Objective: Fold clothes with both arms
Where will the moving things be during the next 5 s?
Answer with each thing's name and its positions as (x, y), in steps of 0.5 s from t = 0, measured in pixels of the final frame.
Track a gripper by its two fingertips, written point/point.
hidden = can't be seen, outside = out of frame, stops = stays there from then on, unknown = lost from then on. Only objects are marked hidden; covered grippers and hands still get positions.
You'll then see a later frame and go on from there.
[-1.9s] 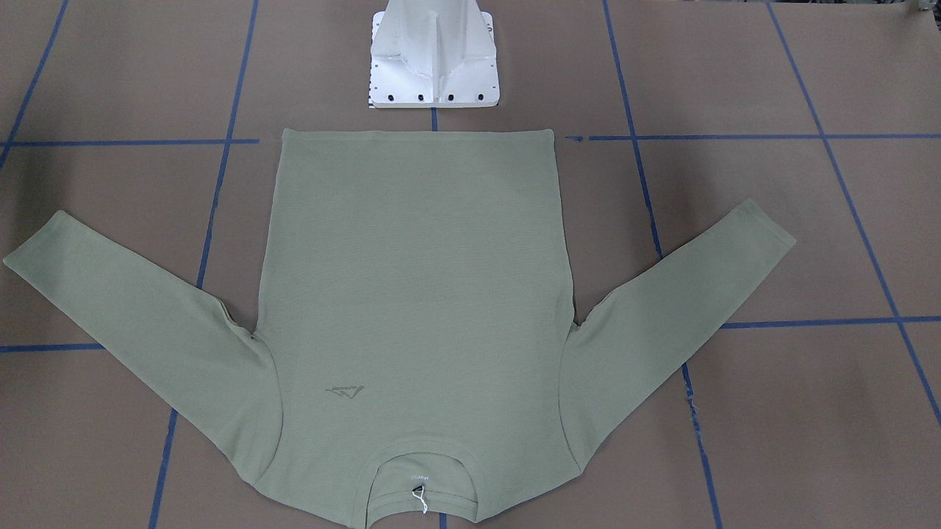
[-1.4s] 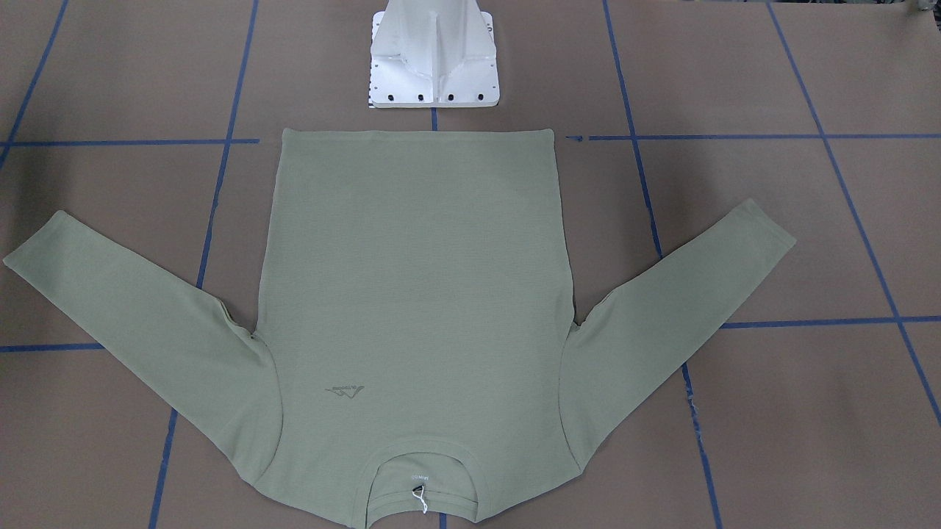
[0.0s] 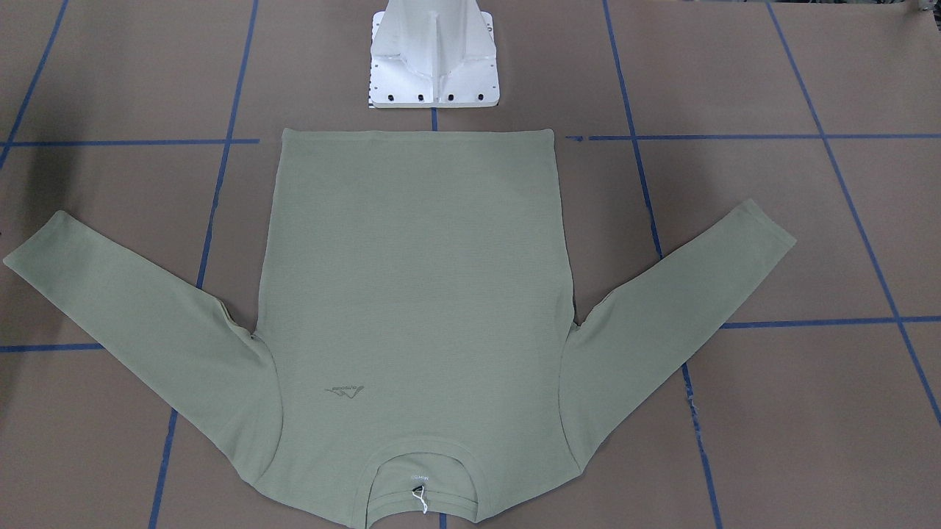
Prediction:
olive green long-sleeve shirt: (412, 323) (412, 323) (412, 323) (412, 323) (412, 323) (412, 323) (412, 323) (417, 324) (430, 326) (441, 327) (449, 326)
robot's right gripper: outside (21, 248)/outside (24, 254)/outside (29, 259)/outside (31, 260)/outside (31, 267)/(11, 265) (29, 268)/(28, 268) (52, 257)/(51, 257) (161, 261)/(160, 261) (327, 263)/(326, 263) (467, 249)/(466, 249)

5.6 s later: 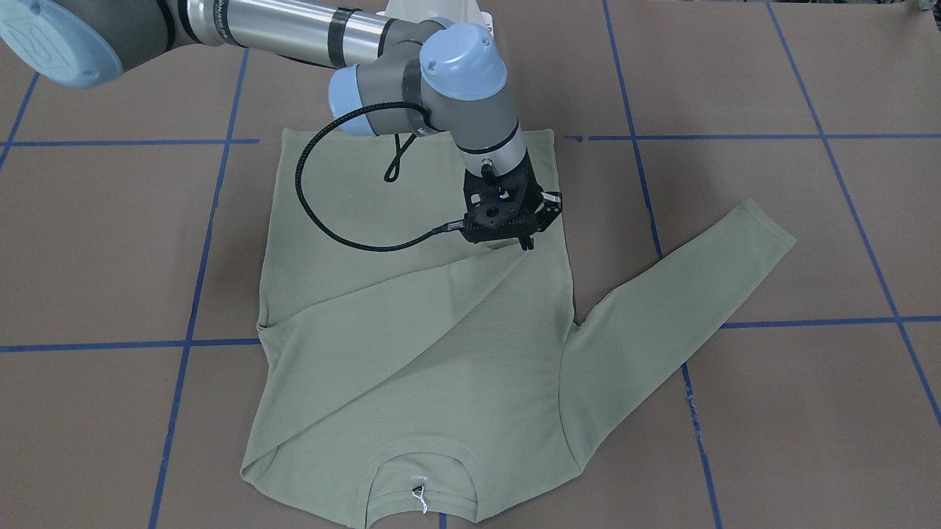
robot's left gripper: outside outside outside/(928, 201) (891, 241)/(846, 223) (831, 239)/(791, 226) (821, 241)/(785, 231) (811, 242)/(775, 232) (799, 241)/(768, 232) (784, 240)/(772, 236) (758, 225)/(757, 224) (699, 199)/(697, 198)
robot's right gripper: (529, 248)/(527, 248) (557, 285)/(534, 286) (542, 297)/(485, 295) (357, 323)/(304, 315) (222, 330)/(172, 323) (208, 326)/(158, 319) (204, 322)/(155, 317) (203, 321)/(154, 316) (203, 321)/(154, 316) (195, 320)/(147, 314) (128, 306)/(85, 303)

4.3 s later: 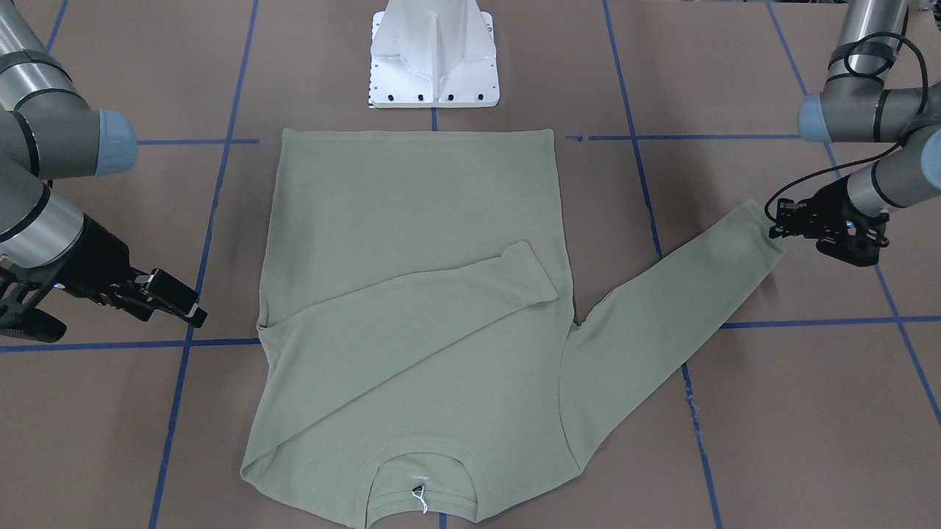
olive green long-sleeve shirt: (456, 325) (444, 327) (432, 329) (423, 329) stops
robot's left gripper: (771, 235)/(769, 234) (727, 204)/(726, 203) (593, 201)/(591, 200) (385, 252)/(384, 252) (298, 271)/(297, 271) (277, 268)/(271, 267) (290, 249)/(243, 239) (402, 242)/(359, 230) (519, 246)/(478, 232) (561, 250)/(524, 237) (576, 251)/(539, 239)
robot's right gripper: (200, 322)/(152, 316) (159, 312)/(114, 308) (75, 294)/(33, 293) (44, 286)/(1, 286) (41, 287)/outside (40, 289)/outside (65, 282)/(24, 280) (177, 241)/(140, 235) (268, 180)/(233, 173) (319, 140)/(282, 132) (333, 130)/(300, 117)

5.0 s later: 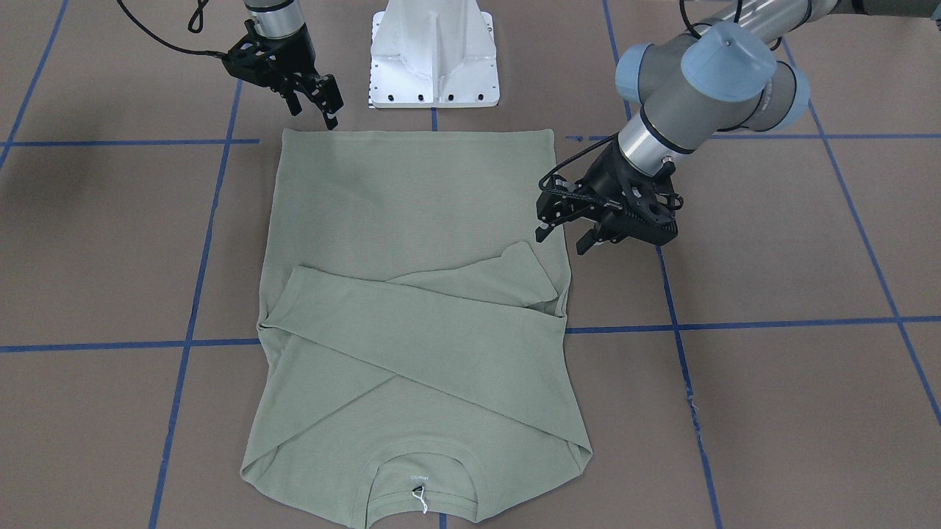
robot's left gripper: (576, 251)/(539, 239) (577, 250)/(539, 238) (577, 249)/(538, 237) (577, 249)/(538, 237) (574, 237)/(534, 227) (546, 170)/(510, 168) (562, 137)/(533, 141) (561, 128)/(538, 133) (558, 130)/(538, 134) (556, 132)/(539, 135) (553, 136)/(545, 137)
robot's right gripper: (333, 130)/(299, 117) (311, 143)/(282, 128) (303, 146)/(278, 133) (298, 146)/(283, 138) (293, 139)/(292, 139) stops

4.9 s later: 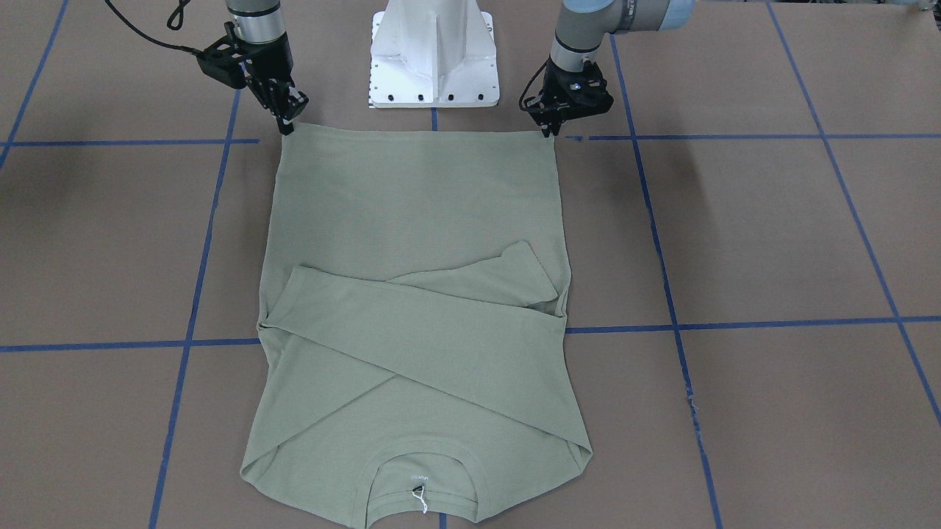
olive green long-sleeve shirt: (418, 328) (419, 317) (421, 307) (422, 301) (421, 299) (421, 304) (421, 326) (422, 347) (422, 354) stops
robot's left gripper: (553, 135)/(544, 136) (546, 131)/(545, 131) (554, 95)/(554, 95) (556, 72)/(555, 72) (550, 57)/(549, 57) (555, 160)/(555, 160) (587, 265)/(587, 265) (595, 346)/(595, 346) (601, 380)/(601, 380) (596, 387)/(596, 387) (598, 393)/(596, 394)
robot's right gripper: (288, 135)/(288, 135) (290, 135)/(290, 134) (292, 117)/(291, 117) (287, 76)/(287, 75) (273, 76)/(273, 75) (278, 155)/(278, 155) (253, 264)/(252, 264) (250, 361)/(249, 360) (246, 406)/(246, 406) (240, 420)/(239, 420) (245, 425)/(231, 419)

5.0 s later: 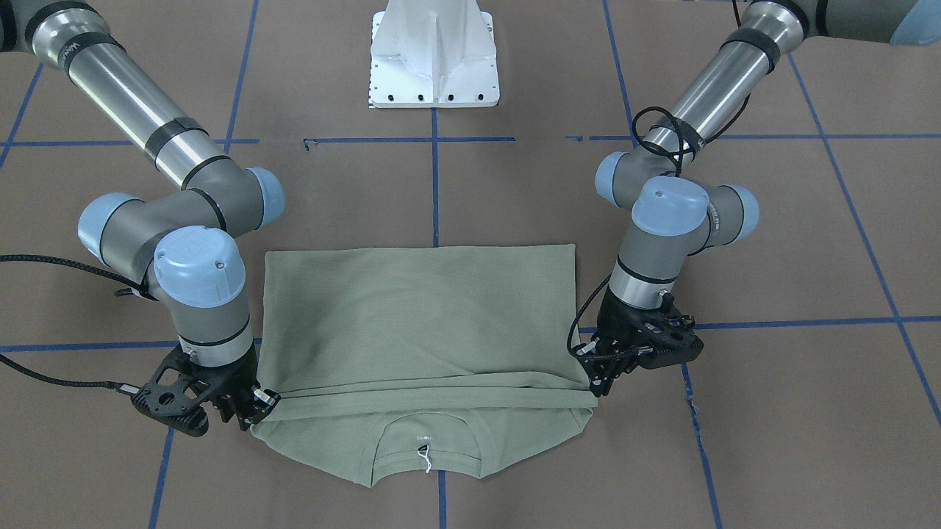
olive green long-sleeve shirt: (422, 359) (422, 359) (422, 359) (422, 359) (422, 359) (399, 325) (371, 285) (349, 250) (341, 226) (334, 203) (332, 198)
robot's left gripper: (599, 393)/(596, 394) (596, 382)/(579, 384) (592, 350)/(575, 350) (598, 350)/(581, 350) (608, 352)/(592, 352) (610, 348)/(594, 348) (601, 341)/(585, 341) (573, 295)/(557, 292) (562, 272)/(543, 269) (537, 233)/(520, 232) (506, 208)/(489, 211)
robot's right gripper: (244, 426)/(231, 419) (255, 404)/(223, 392) (266, 309)/(238, 295) (285, 273)/(259, 258) (277, 268)/(261, 259) (268, 251)/(268, 250) (270, 175)/(269, 175) (286, 87)/(285, 87) (293, 51)/(291, 50) (285, 103)/(259, 90) (247, 192)/(210, 176)

